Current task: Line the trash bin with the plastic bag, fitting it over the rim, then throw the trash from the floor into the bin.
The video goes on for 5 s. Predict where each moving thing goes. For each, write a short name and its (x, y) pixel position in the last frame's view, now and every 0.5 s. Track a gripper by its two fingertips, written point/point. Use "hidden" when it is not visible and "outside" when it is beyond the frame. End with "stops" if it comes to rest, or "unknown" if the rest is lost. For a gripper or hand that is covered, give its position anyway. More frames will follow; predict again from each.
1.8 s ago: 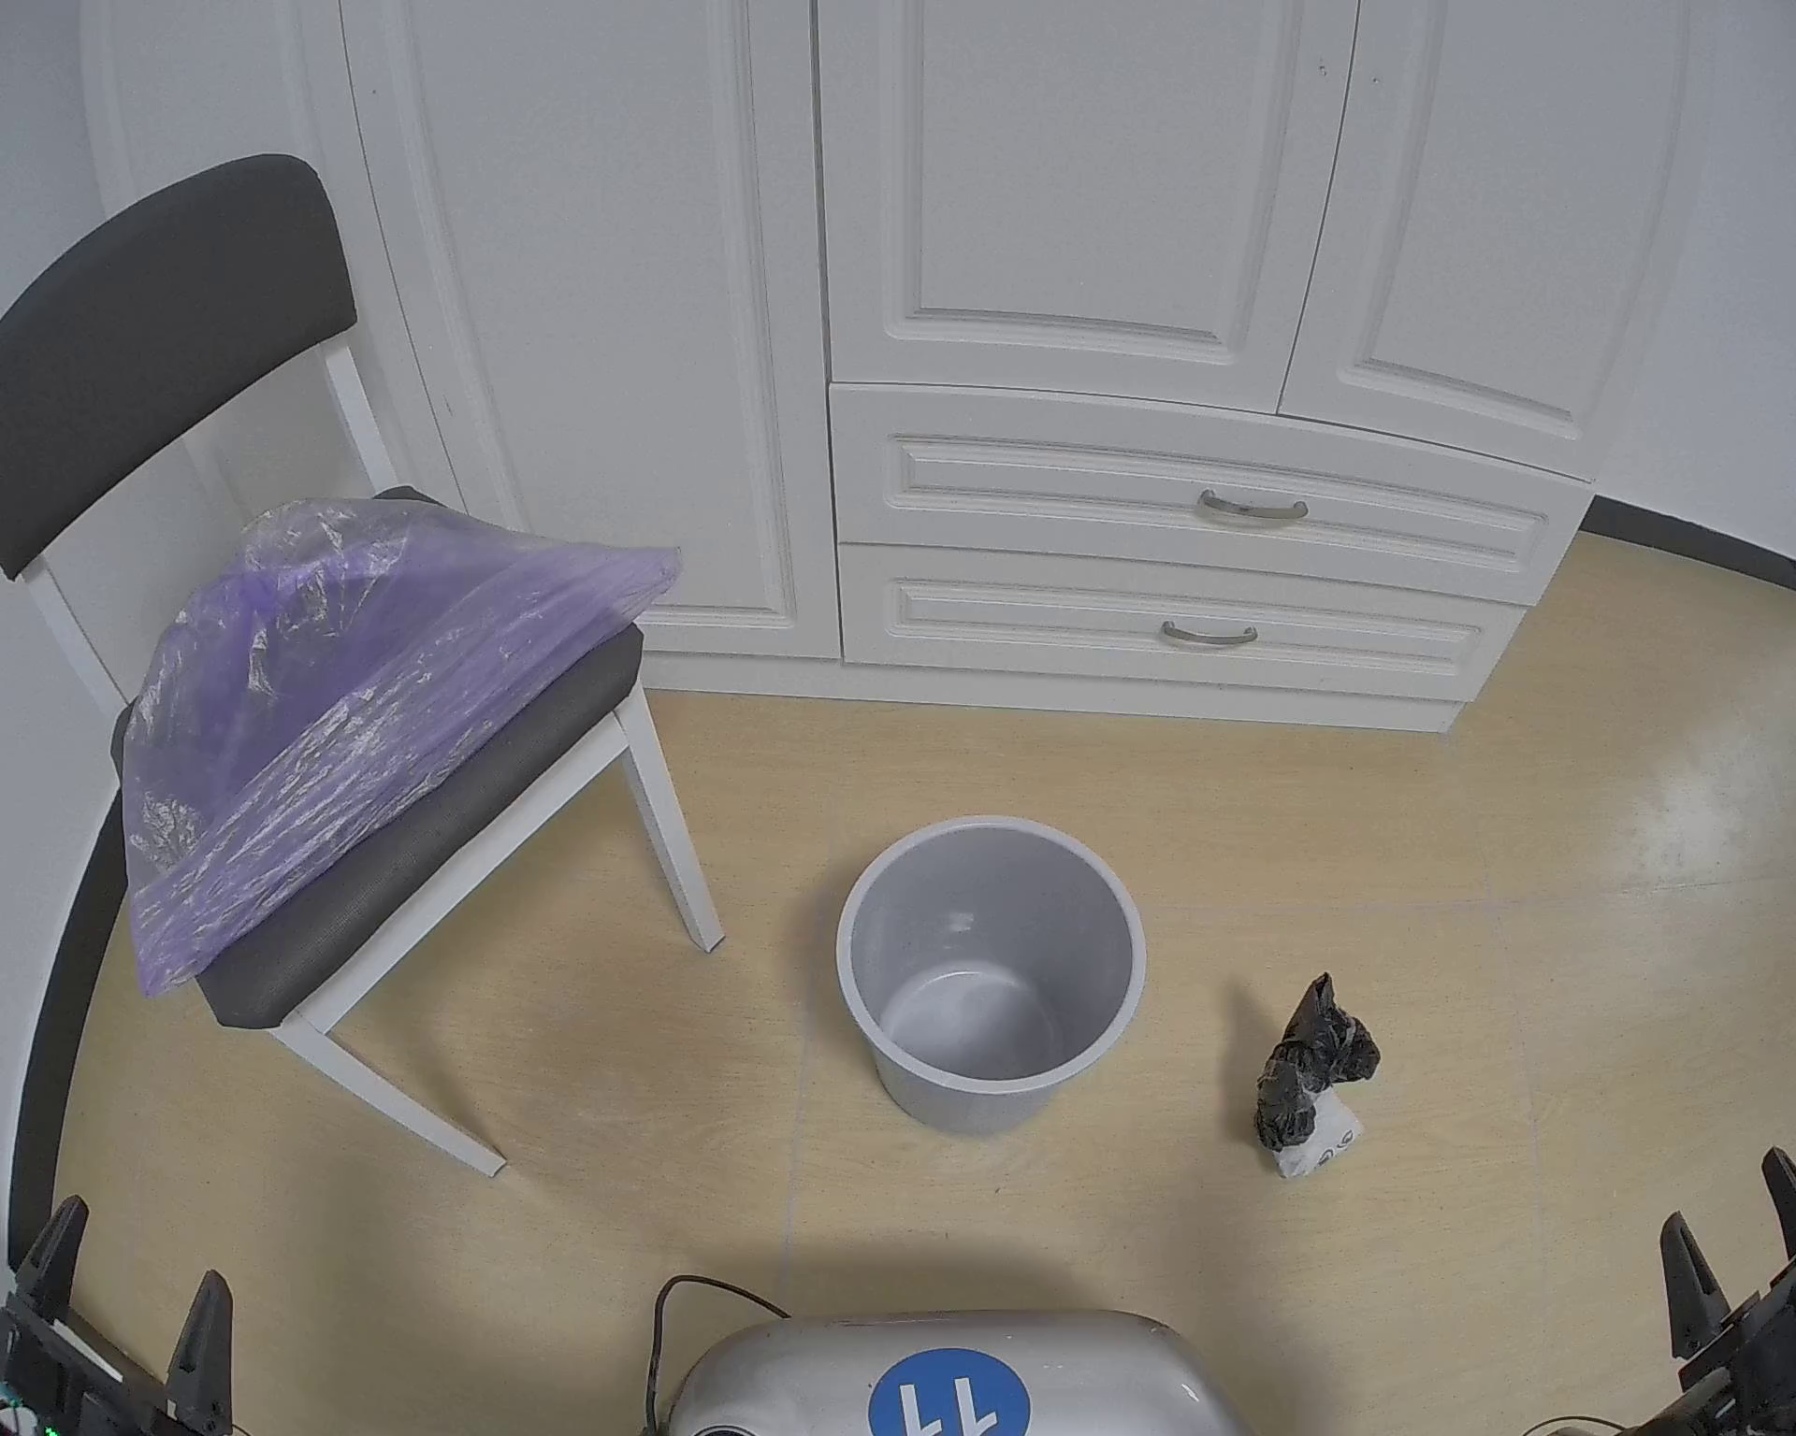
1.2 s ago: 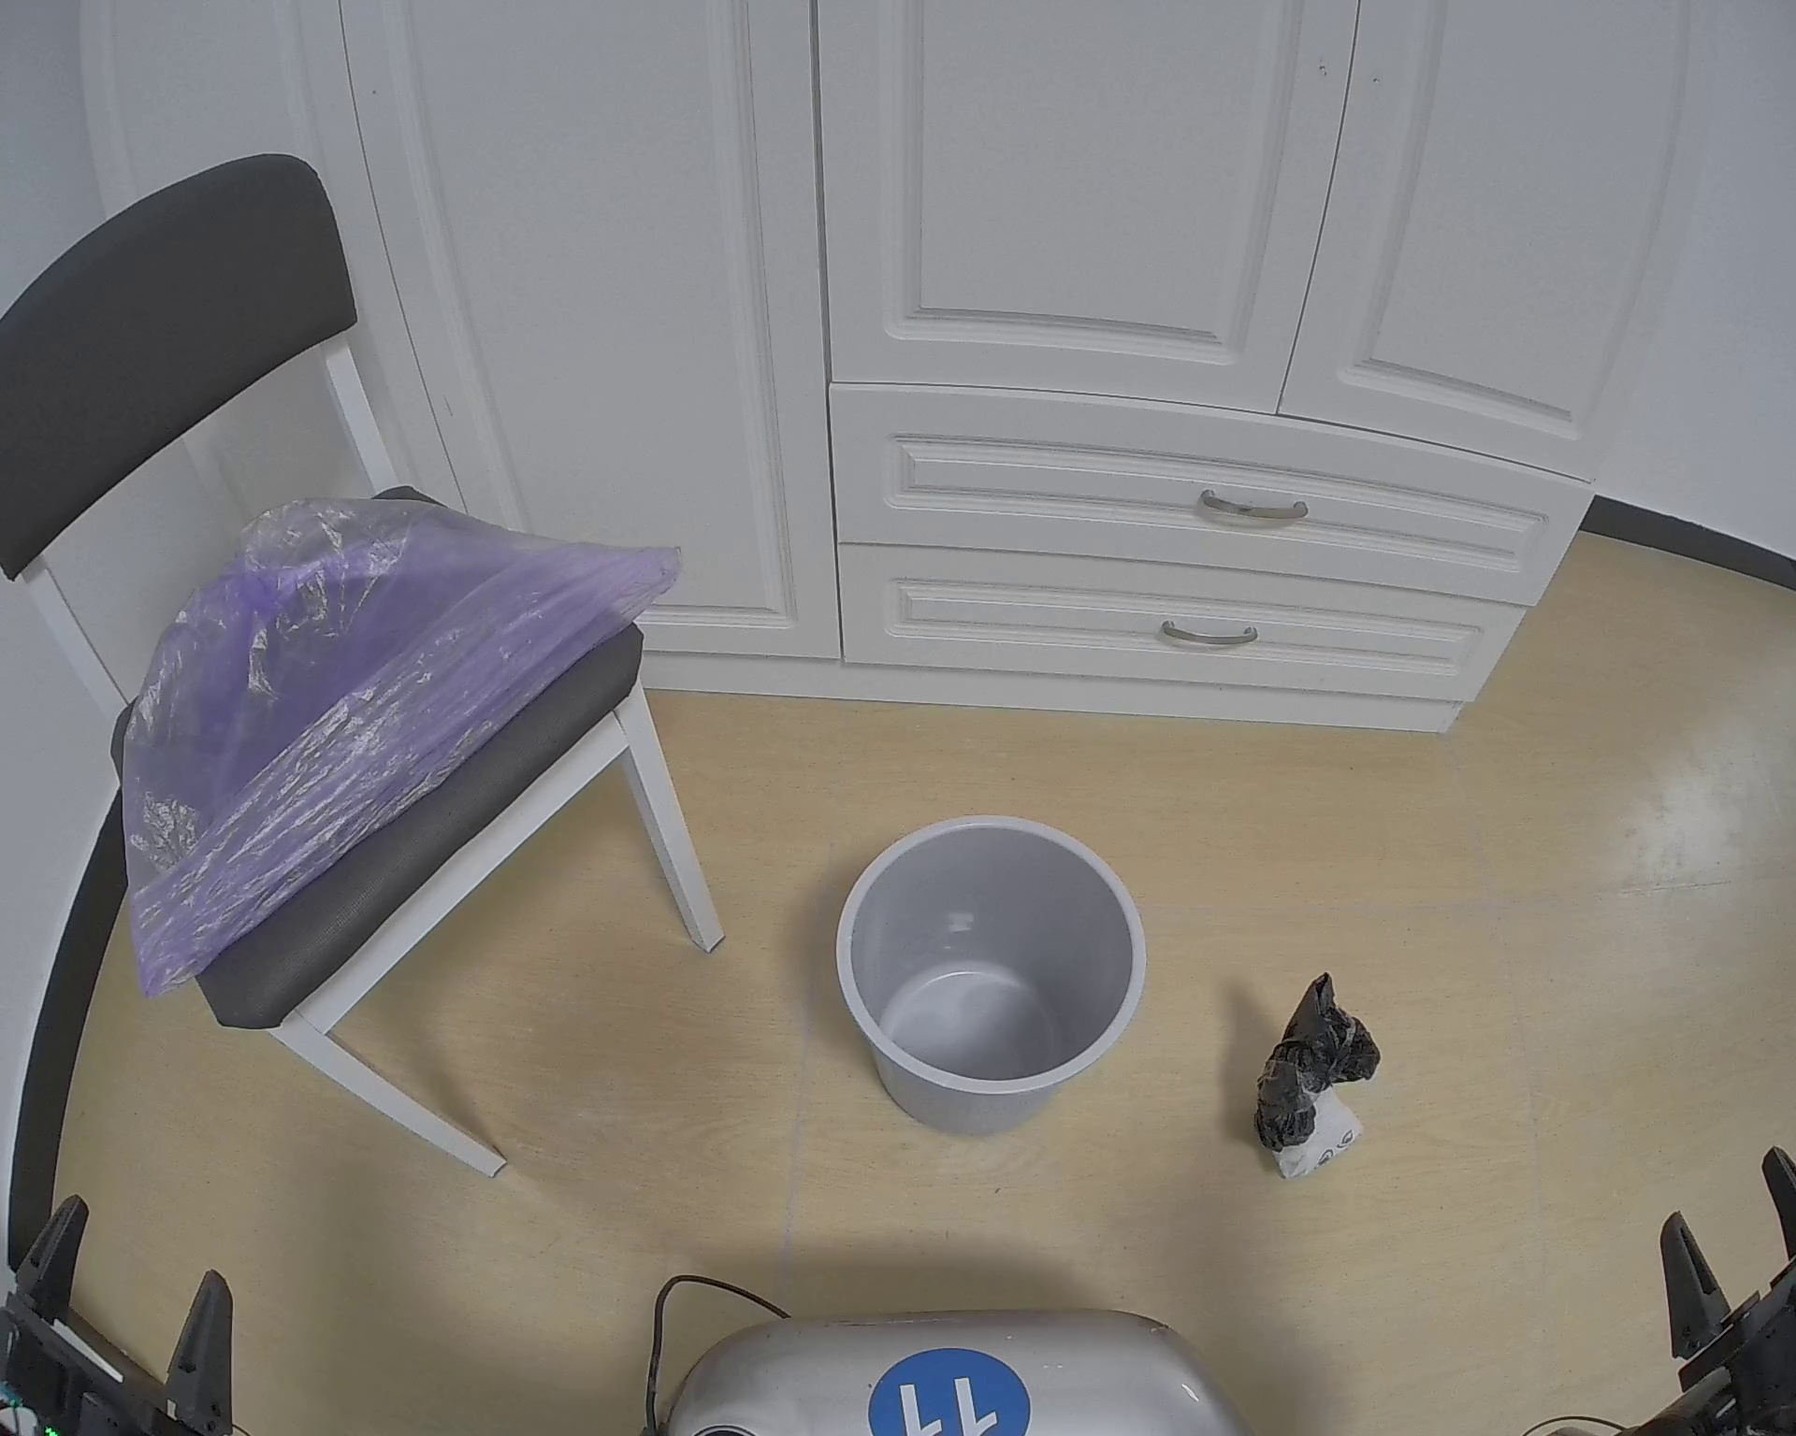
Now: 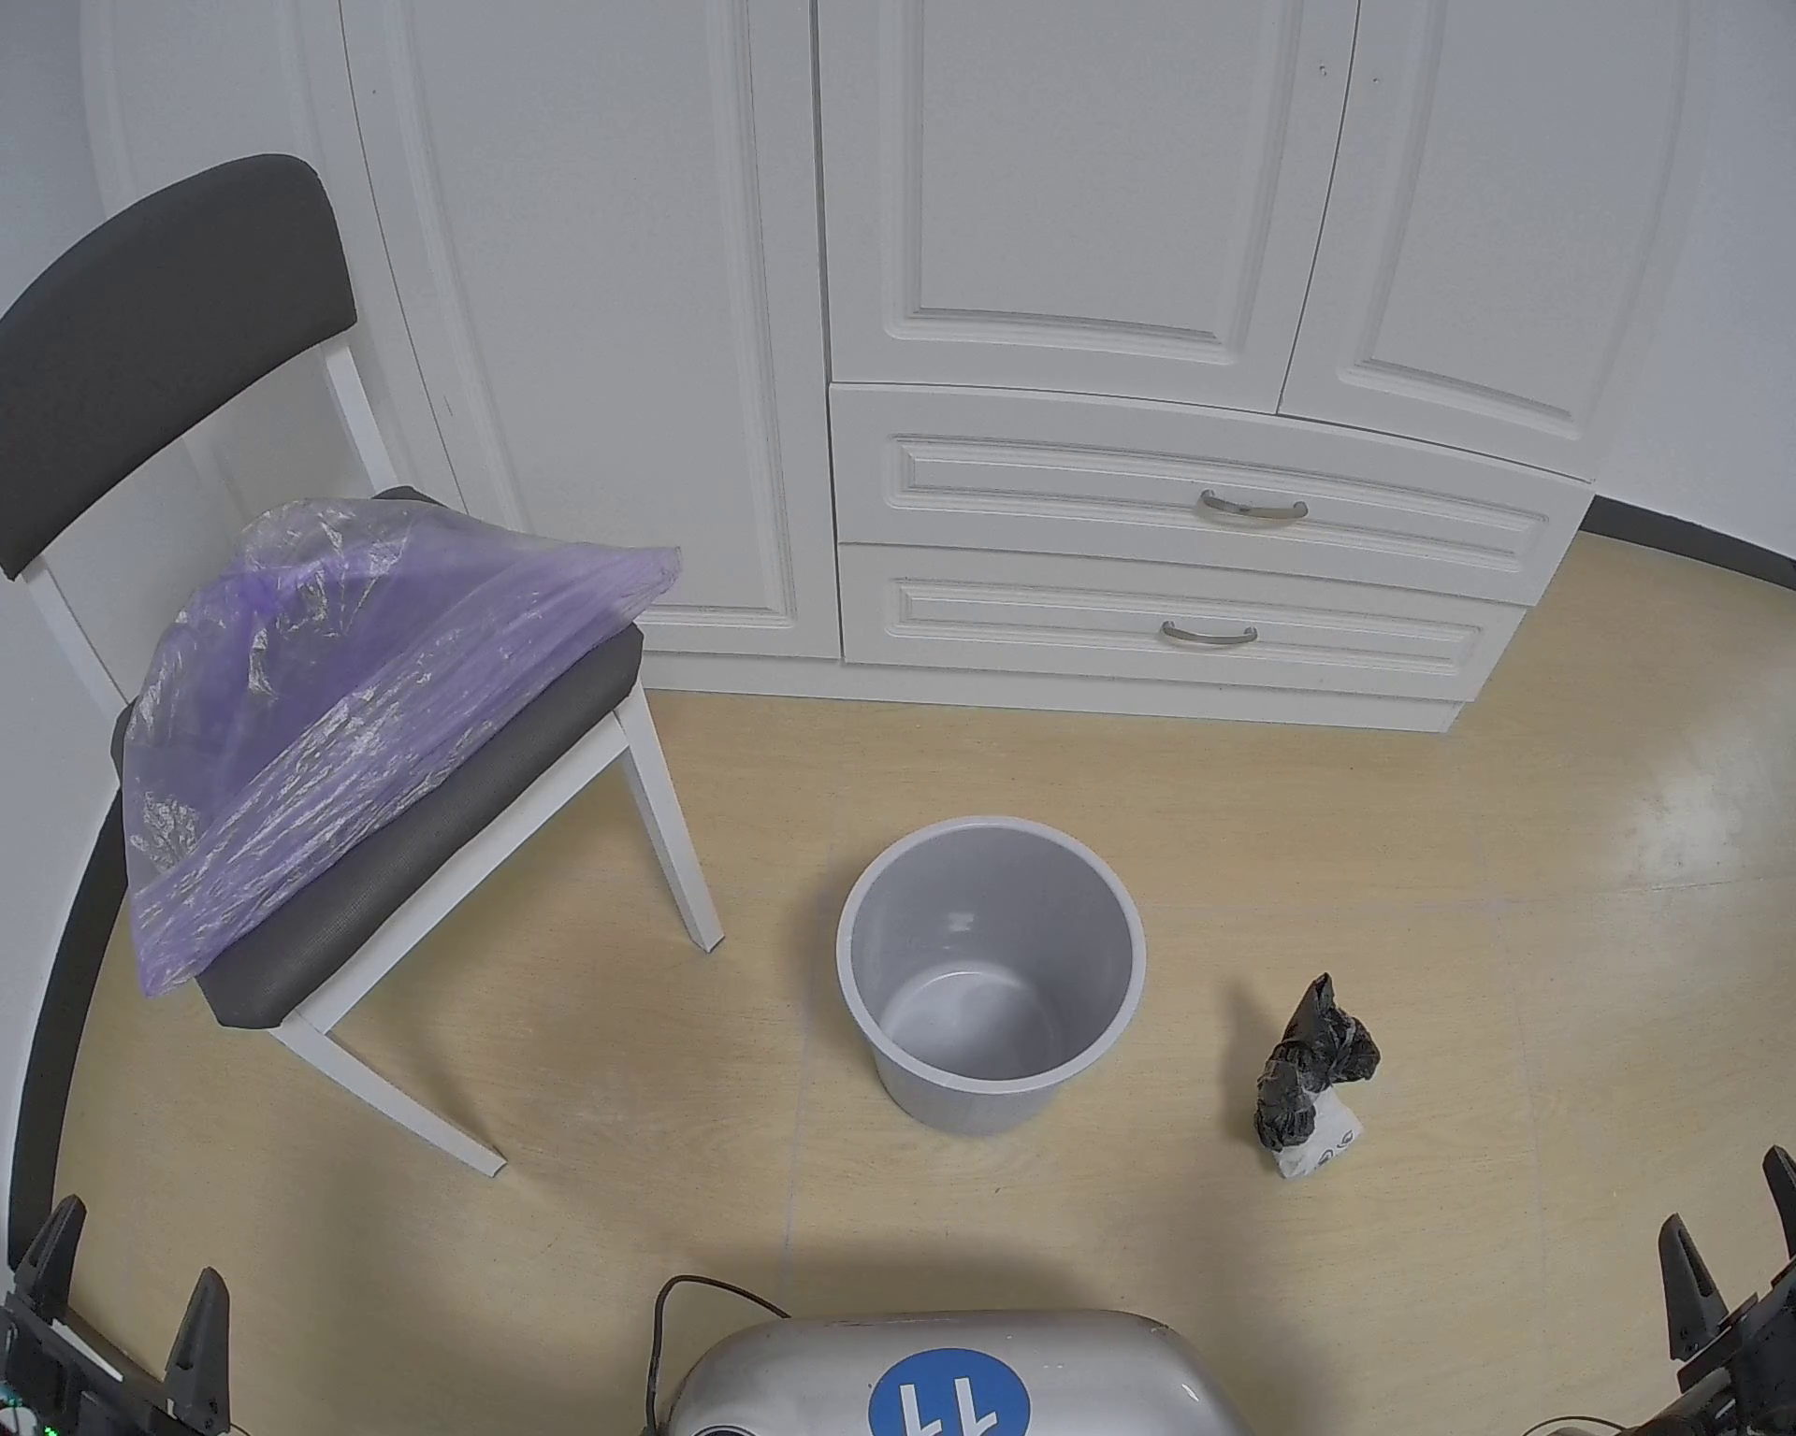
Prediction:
purple plastic bag: (348, 693) (348, 693) (348, 693) (348, 693) (348, 693) (348, 693) (348, 693) (348, 686) (348, 677) (349, 665) (353, 649)
robot's left gripper: (79, 1203)/(210, 1271) (12, 1141)/(108, 1199) outside/(65, 1078) outside/(84, 976) outside/(76, 925) (47, 950)/(150, 1017) (57, 948)/(157, 1008) (54, 933)/(151, 967) (53, 908)/(149, 937) (45, 881)/(141, 905) (54, 878)/(149, 891)
robot's right gripper: (1673, 1221)/(1768, 1157) (1735, 1164)/outside outside (1758, 540)/outside (1567, 538)/(1677, 601) (1479, 632)/(1605, 664) (1481, 647)/(1607, 675) (1481, 670)/(1609, 690) (1495, 659)/(1621, 681) (1503, 653)/(1628, 676) (1507, 651)/(1632, 673)

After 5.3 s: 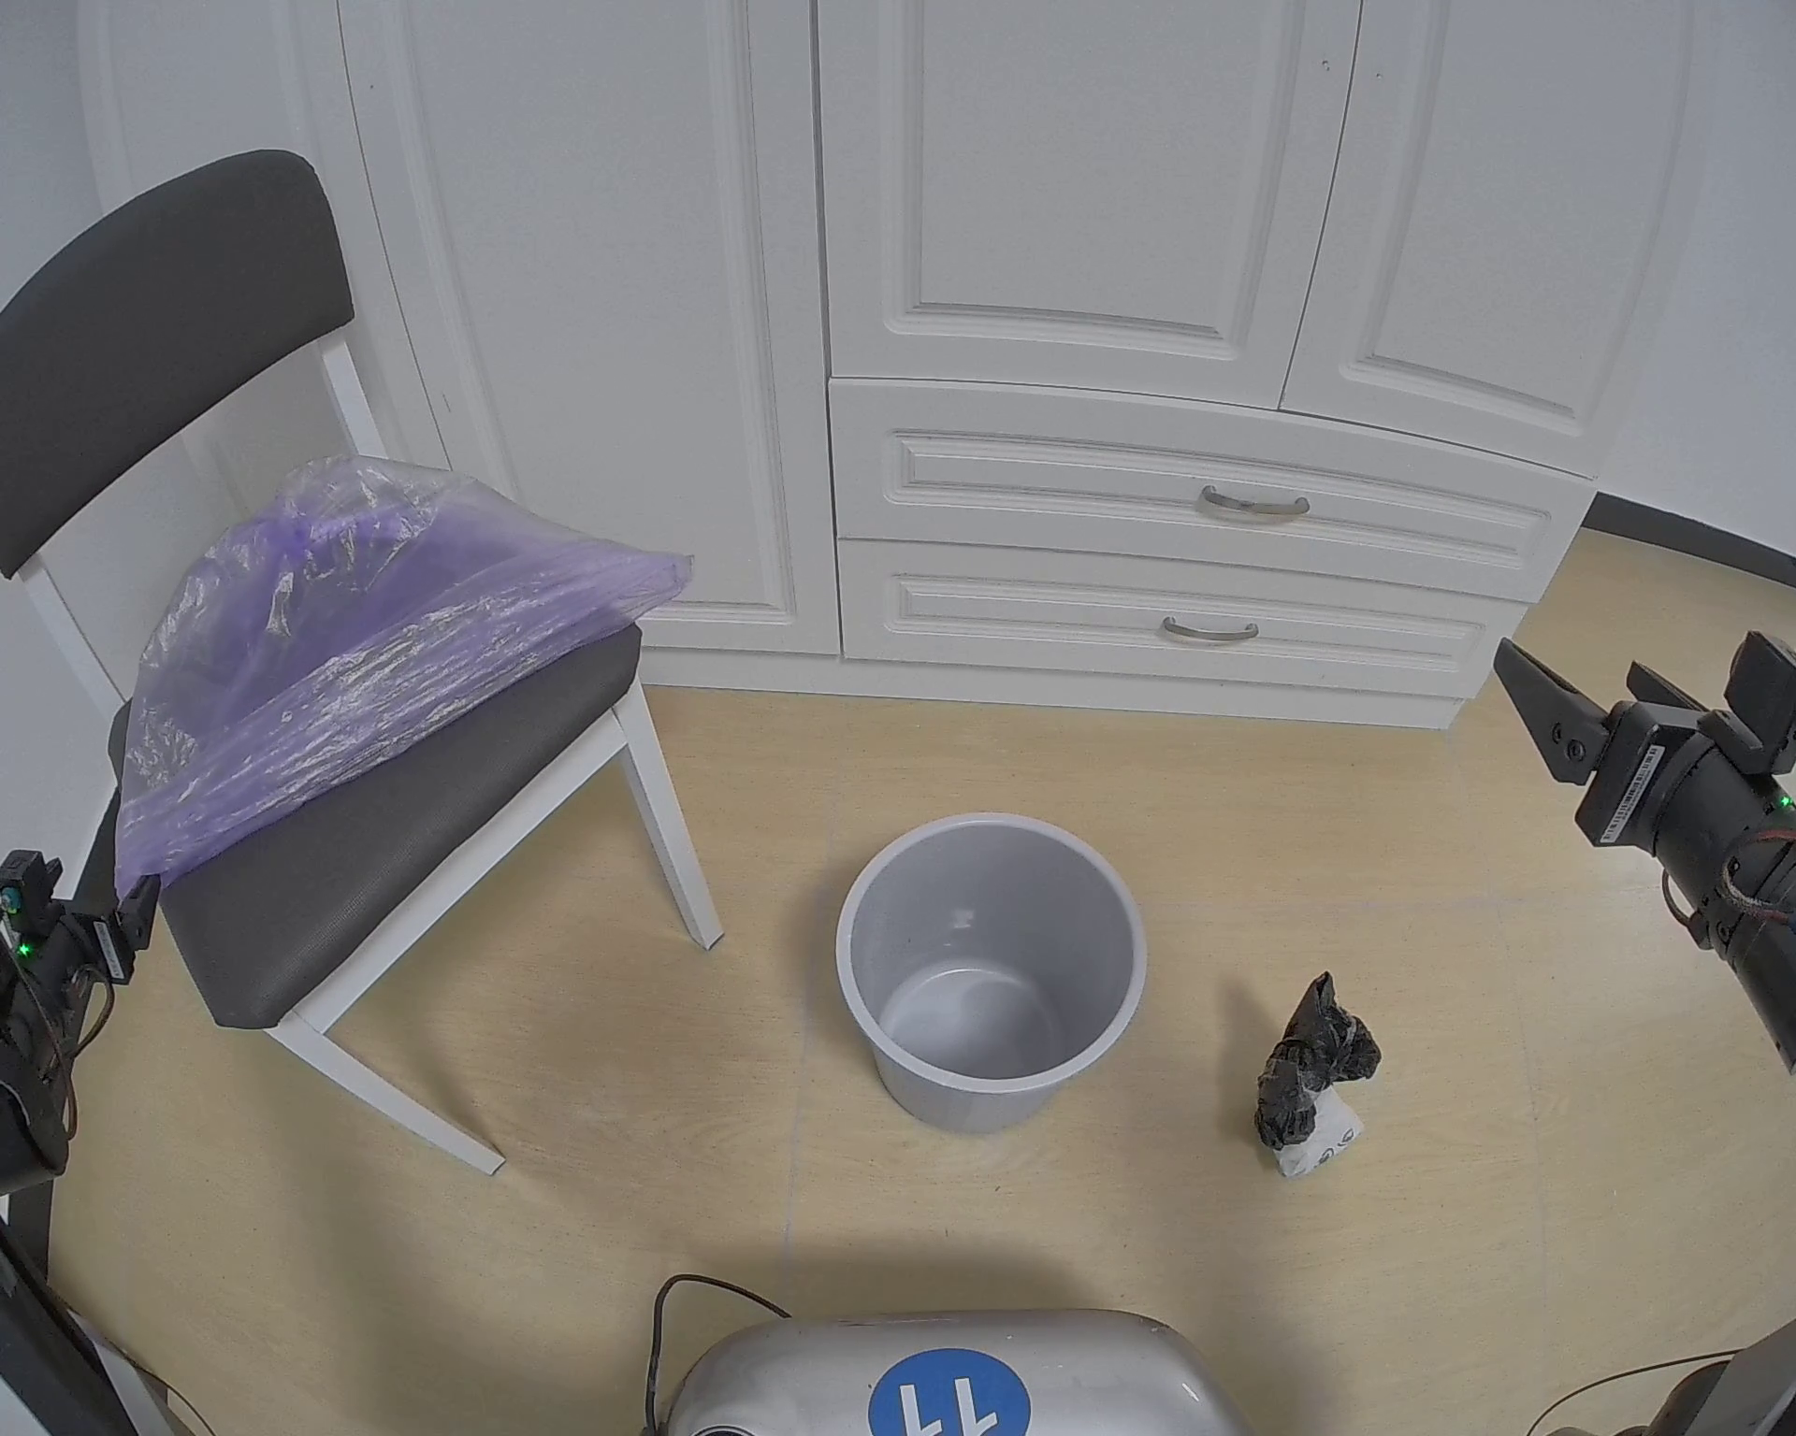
purple plastic bag: (356, 642) (354, 637) (354, 634) (366, 633) (379, 631) (415, 617) (413, 637) (414, 649) (424, 684) (434, 746) (438, 853)
robot's left gripper: (56, 867)/(148, 871) (50, 842)/(141, 840) (71, 841)/(122, 840) (107, 849)/(112, 849) (138, 777)/(144, 777) (259, 595)/(267, 597) (193, 575)/(202, 577) (178, 551)/(187, 554) (194, 566)/(202, 572) (188, 582)/(197, 590) (157, 689)/(163, 706)
robot's right gripper: (1509, 652)/(1632, 673) (1506, 663)/(1631, 682) (1513, 663)/(1637, 679) (1501, 696)/(1630, 688) (1496, 724)/(1628, 702) (1470, 749)/(1608, 716) (1402, 707)/(1552, 667) (1350, 820)/(1510, 757) (1284, 855)/(1455, 776) (1187, 923)/(1371, 820) (1060, 1001)/(1249, 903)

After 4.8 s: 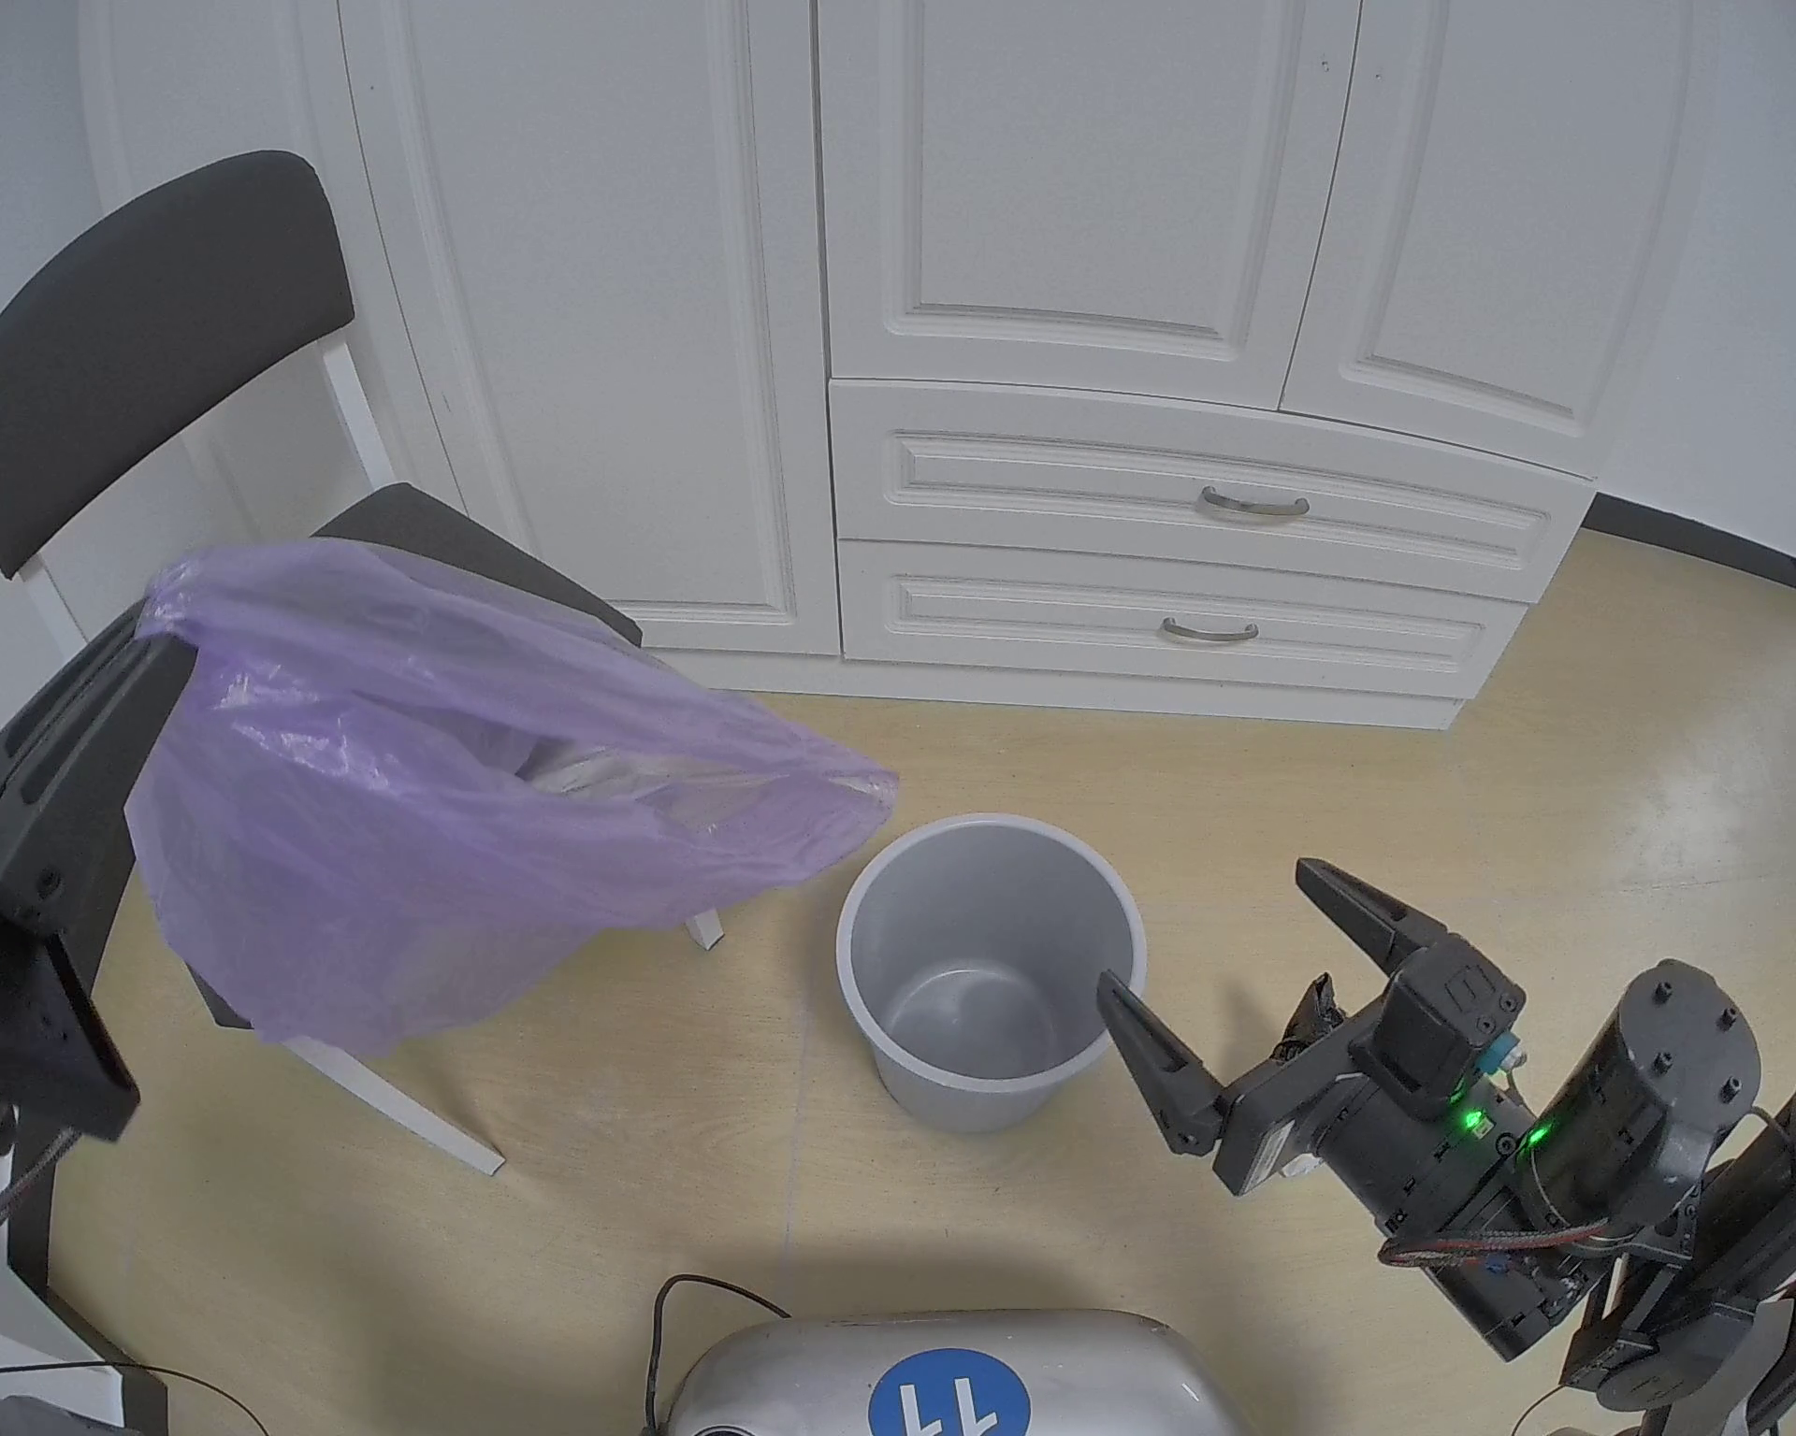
purple plastic bag: (441, 782) (435, 960) (431, 1099) (436, 1154) (451, 1165) (426, 1180) (406, 1154) (404, 1130) (397, 1149) (400, 1148) (381, 1165)
robot's left gripper: (170, 611)/(177, 622) (99, 779)/(103, 802) (40, 824)/(43, 850) (30, 854)/(33, 882) outside outside outside outside outside stops
robot's right gripper: (1113, 981)/(1301, 873) (1028, 987)/(1222, 894) (1052, 1010)/(1228, 946) (1024, 1102)/(1192, 1045) (901, 1281)/(1081, 1187) (887, 1313)/(1065, 1219) (858, 1221)/(1042, 1150) (850, 1169)/(1030, 1110) (848, 1177)/(1025, 1121) (820, 1146)/(990, 1089) (818, 1196)/(970, 1137)

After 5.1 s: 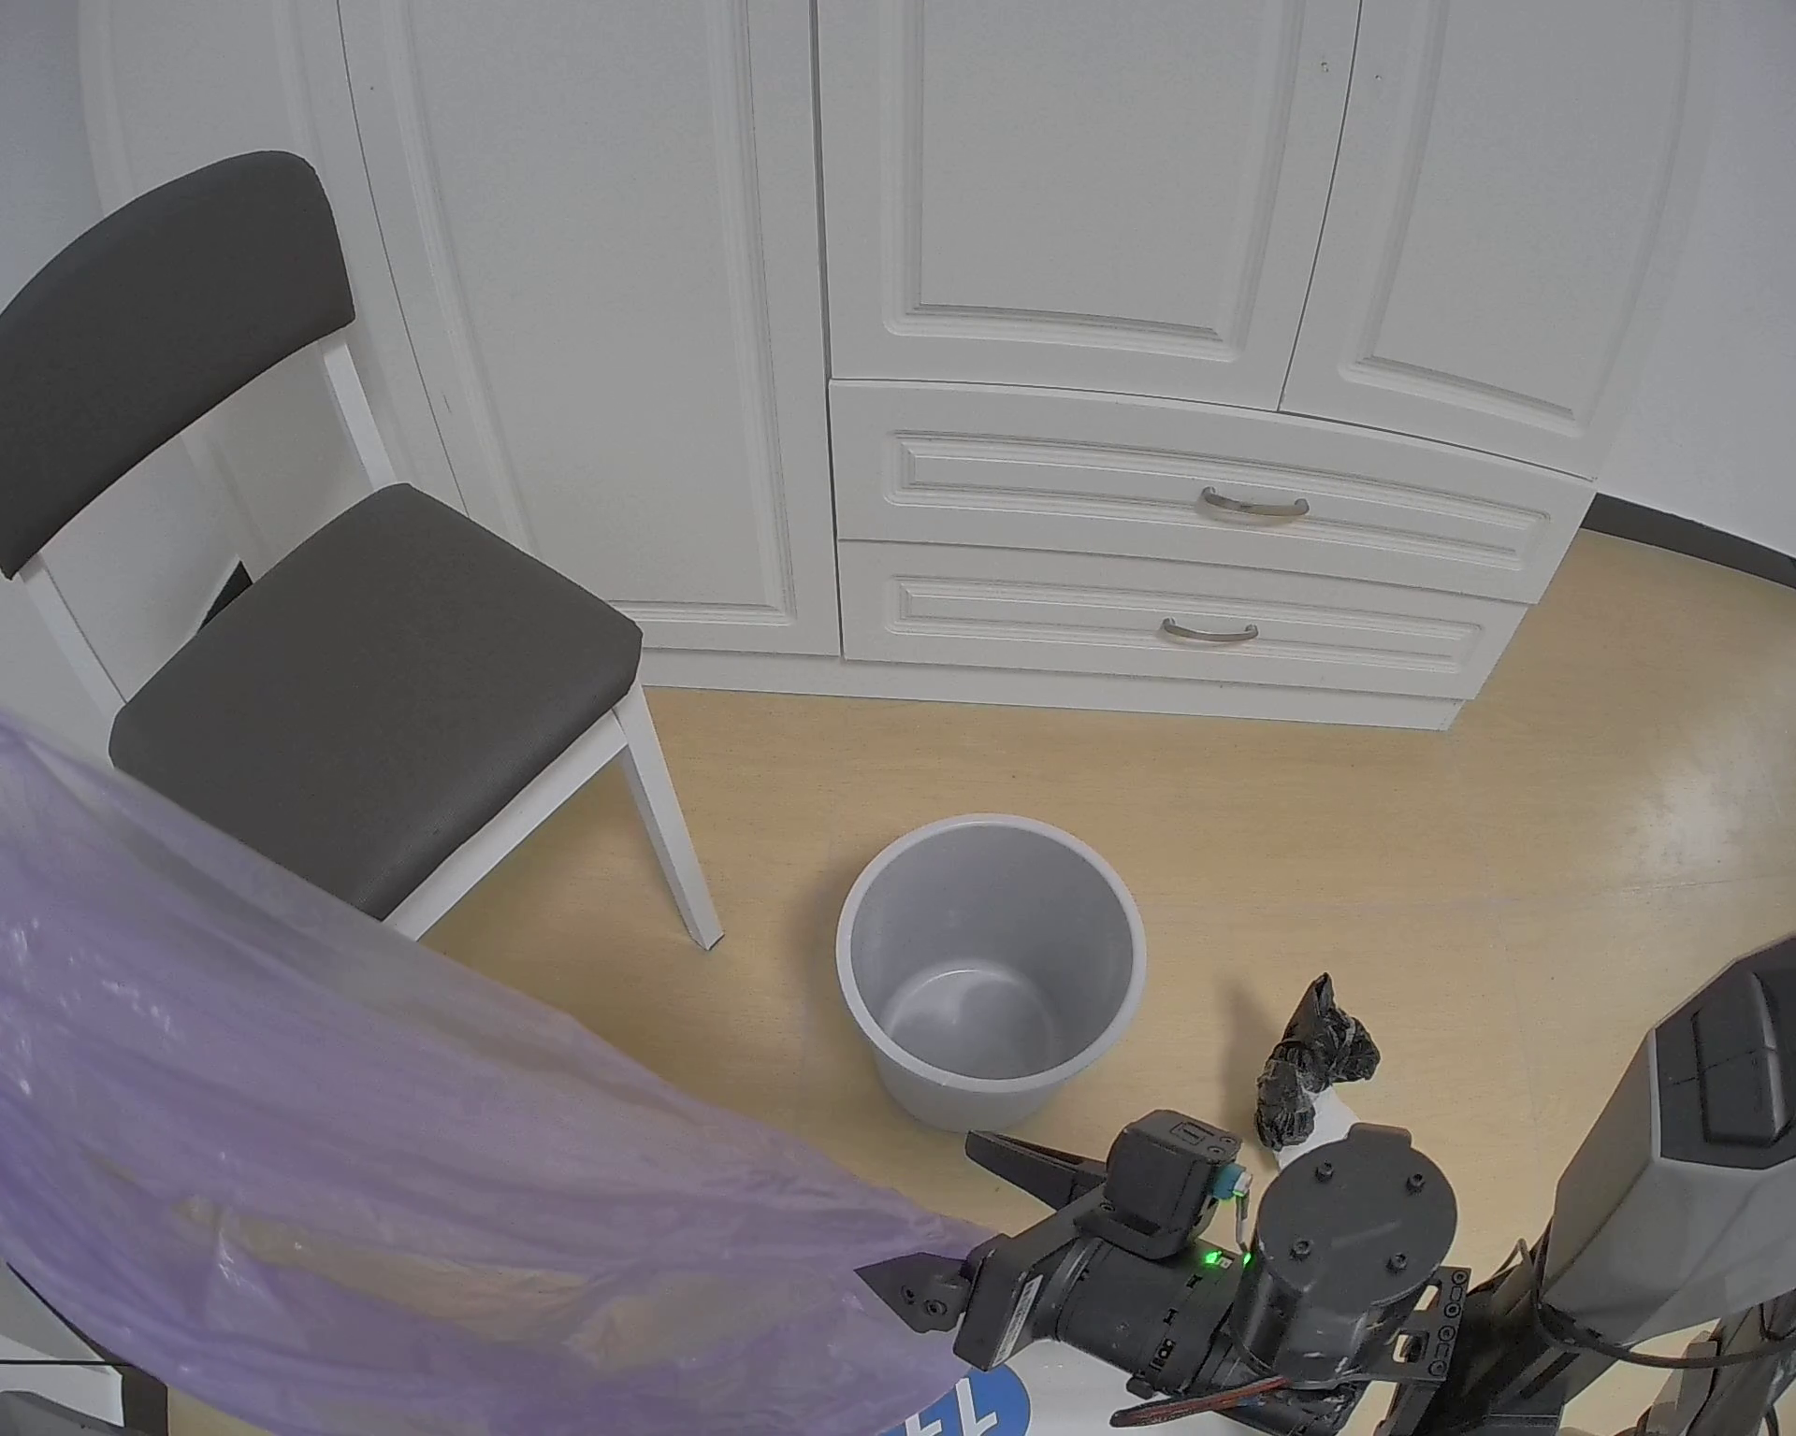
purple plastic bag: (376, 1170) (364, 1176) (351, 1171) (337, 1136) (331, 1144) (334, 1141) (325, 1123) (326, 1126) (328, 1149) (328, 1158) (345, 1156)
robot's right gripper: (821, 1201)/(972, 1142) (822, 1229)/(969, 1173) (810, 1217)/(953, 1175) (775, 1170)/(911, 1166) (773, 1180)/(908, 1176) (779, 1200)/(911, 1195) (786, 1216)/(917, 1209) (785, 1192)/(918, 1187) (782, 1189)/(915, 1183) (802, 1199)/(887, 1196) (845, 1191)/(852, 1191)

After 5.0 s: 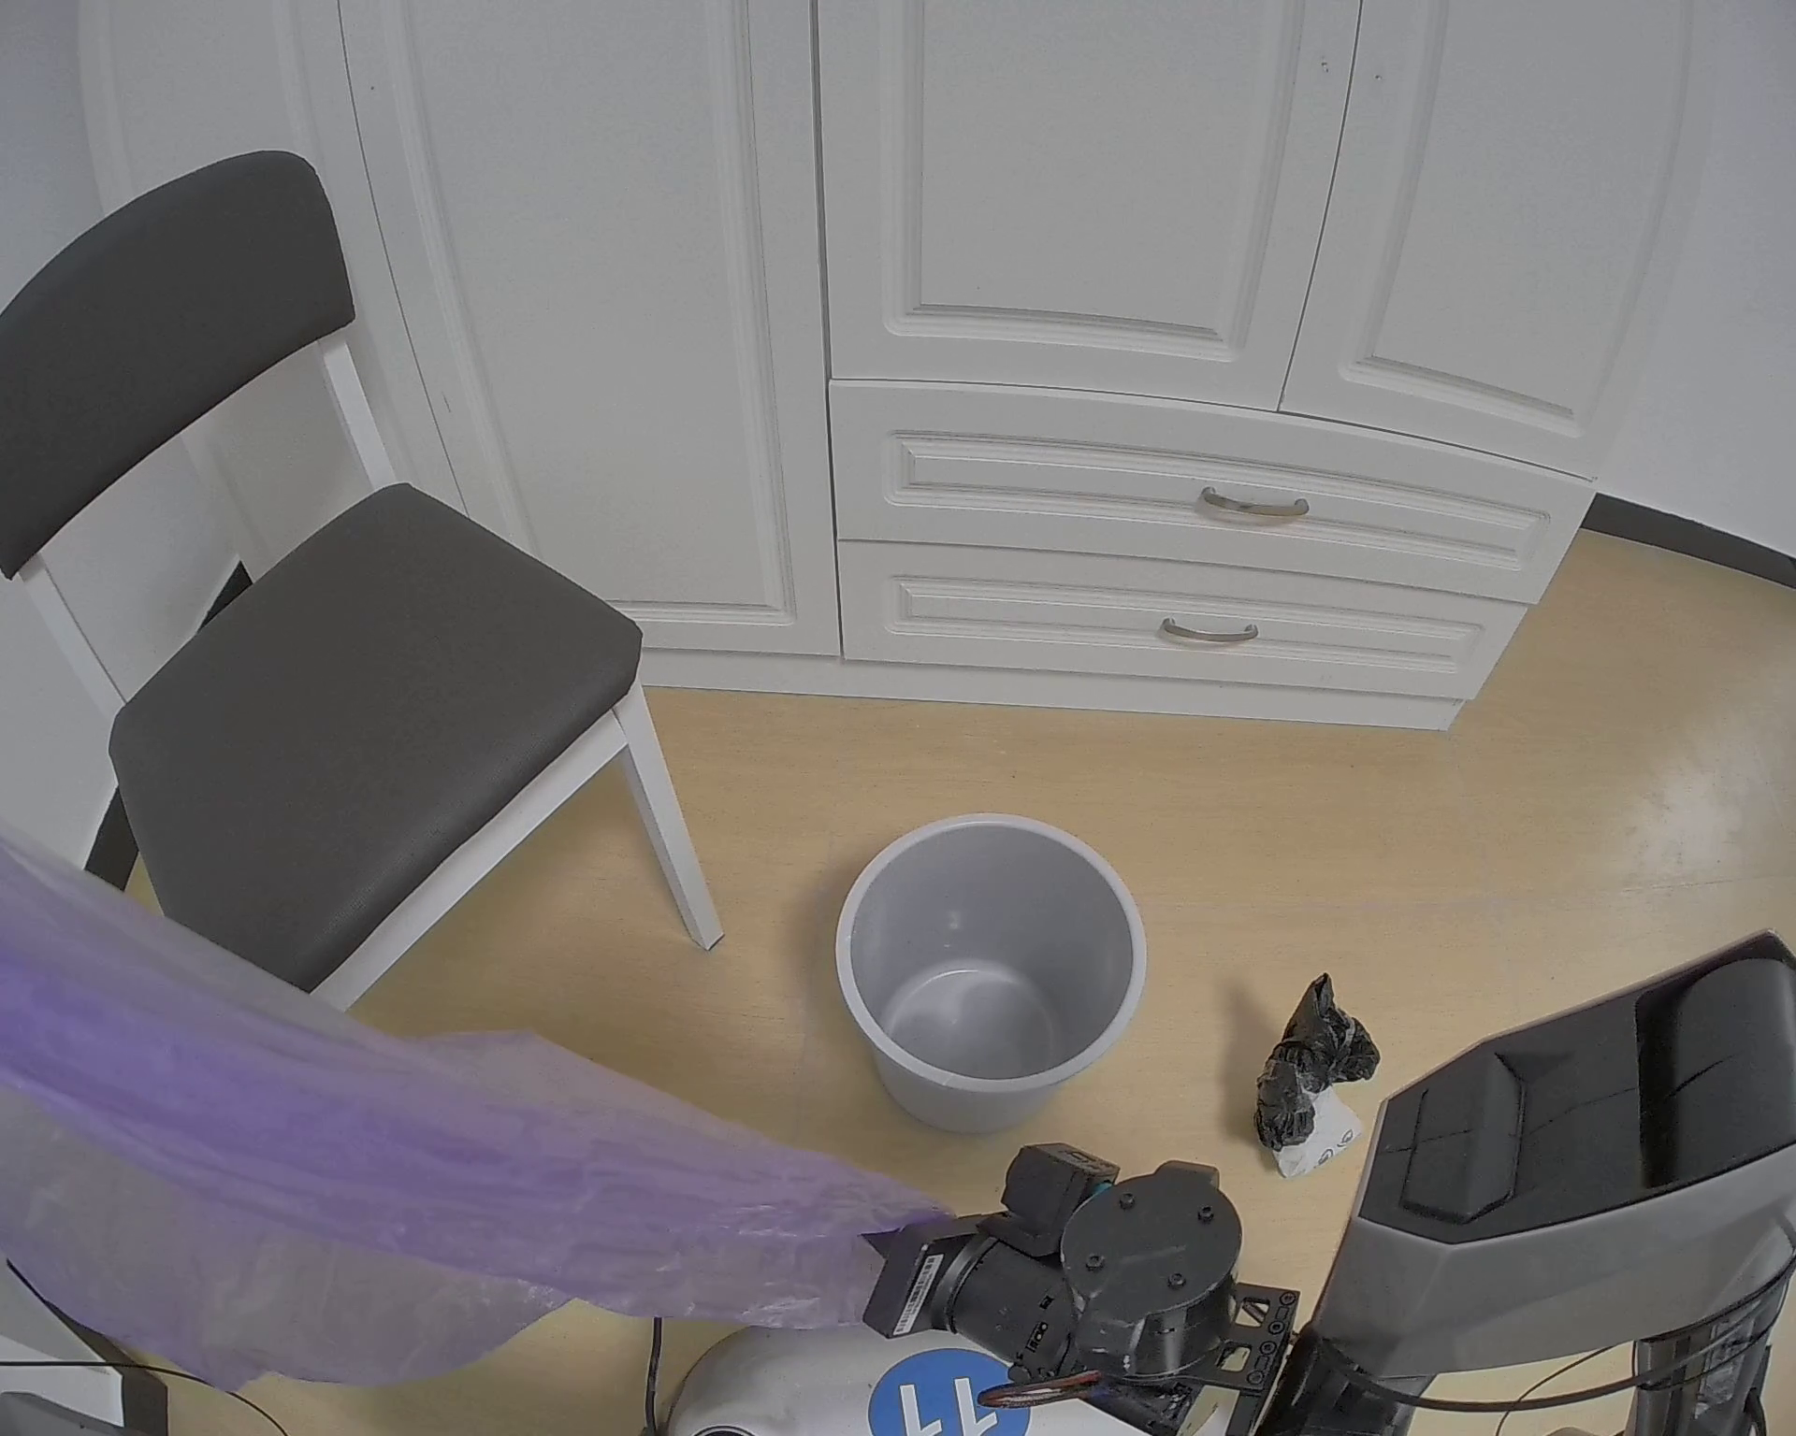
purple plastic bag: (345, 1156) (469, 1153) (713, 1172) (998, 1133) (1070, 1095) (1034, 1084) (981, 1072) (994, 1087) (1006, 1102) (1023, 1089) (1048, 1034)
robot's left gripper: outside outside (112, 1001)/(113, 1031) (350, 1006)/(357, 1028) (358, 922)/(369, 935) (309, 909)/(319, 919) (278, 894)/(289, 904) (296, 895)/(307, 905) (417, 948)/(428, 959) (629, 830)/(642, 840) (898, 600)/(912, 605)
robot's right gripper: (845, 1191)/(852, 1191) (941, 1097)/(949, 1094) (1161, 946)/(1169, 942) (1474, 836)/(1481, 830) (1611, 842)/(1618, 835) (1606, 886)/(1613, 879) (1604, 927)/(1611, 919) (1589, 927)/(1597, 919) (1517, 955)/(1525, 947) (1380, 933)/(1388, 925) (1266, 876)/(1275, 869)

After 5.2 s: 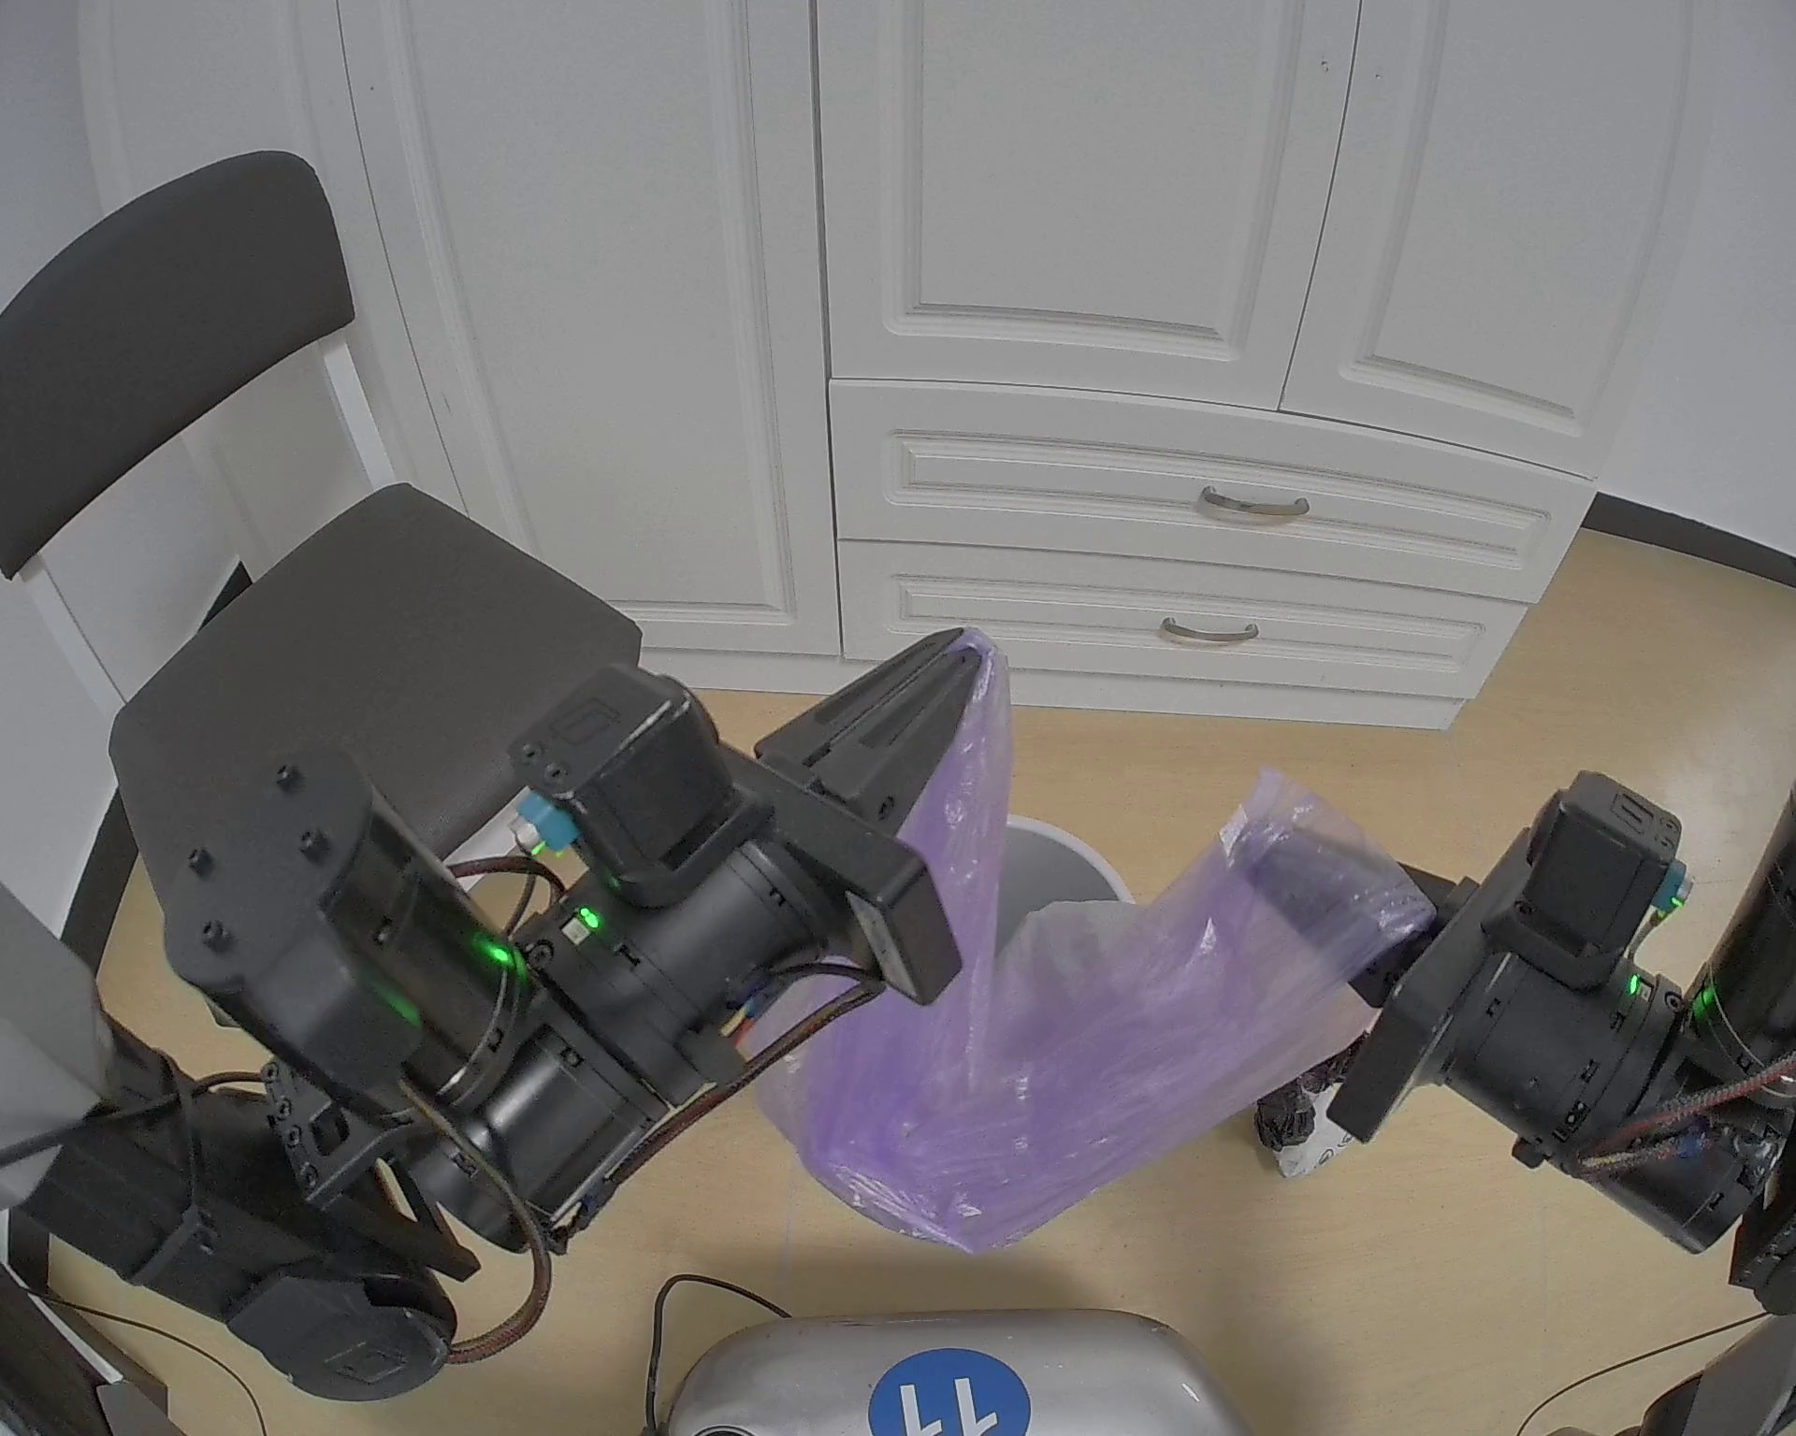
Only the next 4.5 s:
purple plastic bag: (1058, 1013) (1012, 872) (1020, 841) (1062, 848) (1065, 901) (1055, 954) (1044, 968) (1010, 956) (991, 959) (986, 973)
robot's left gripper: (953, 645)/(967, 650) (948, 585)/(960, 587) (952, 621)/(962, 621) (1011, 701)/(1021, 702) (1005, 762)/(1015, 763) (1009, 827)/(1017, 828) (1004, 822)/(1012, 822) (956, 798)/(963, 797) (930, 793)/(937, 792) (906, 844)/(913, 844)
robot's right gripper: (1246, 842)/(1254, 837) (1182, 748)/(1191, 745) (1184, 743)/(1192, 741) (1248, 714)/(1255, 713) (1214, 787)/(1222, 785) (1193, 837)/(1201, 835) (1165, 853)/(1172, 851) (1086, 804)/(1092, 804) (1049, 811)/(1055, 812) (1059, 854)/(1064, 854)

